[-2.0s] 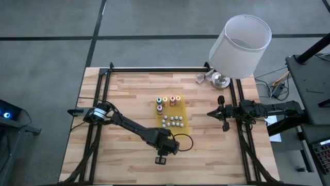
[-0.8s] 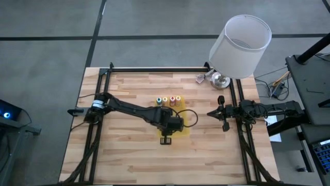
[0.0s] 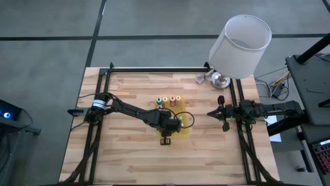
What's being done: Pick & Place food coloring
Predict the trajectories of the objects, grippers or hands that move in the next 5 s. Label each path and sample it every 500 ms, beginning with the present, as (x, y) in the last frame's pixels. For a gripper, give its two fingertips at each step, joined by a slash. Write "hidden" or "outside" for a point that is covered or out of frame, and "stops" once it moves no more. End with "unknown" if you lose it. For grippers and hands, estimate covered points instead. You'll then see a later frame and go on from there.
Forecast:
robot's left gripper: (172, 130)/(172, 132) (171, 129)/(171, 131) (173, 128)/(173, 129) (174, 128)/(174, 130) (174, 127)/(174, 131) (175, 126)/(175, 130) (179, 124)/(180, 128) (178, 122)/(178, 126) (170, 123)/(170, 124) (165, 121)/(165, 121) (166, 113)/(166, 113)

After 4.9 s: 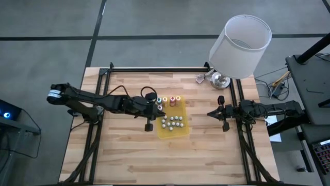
robot's left gripper: (166, 114)/(166, 114) (162, 108)/(162, 108) (149, 111)/(149, 111) (138, 112)/(138, 112) (134, 113)/(134, 113) (131, 112)/(131, 112) stops

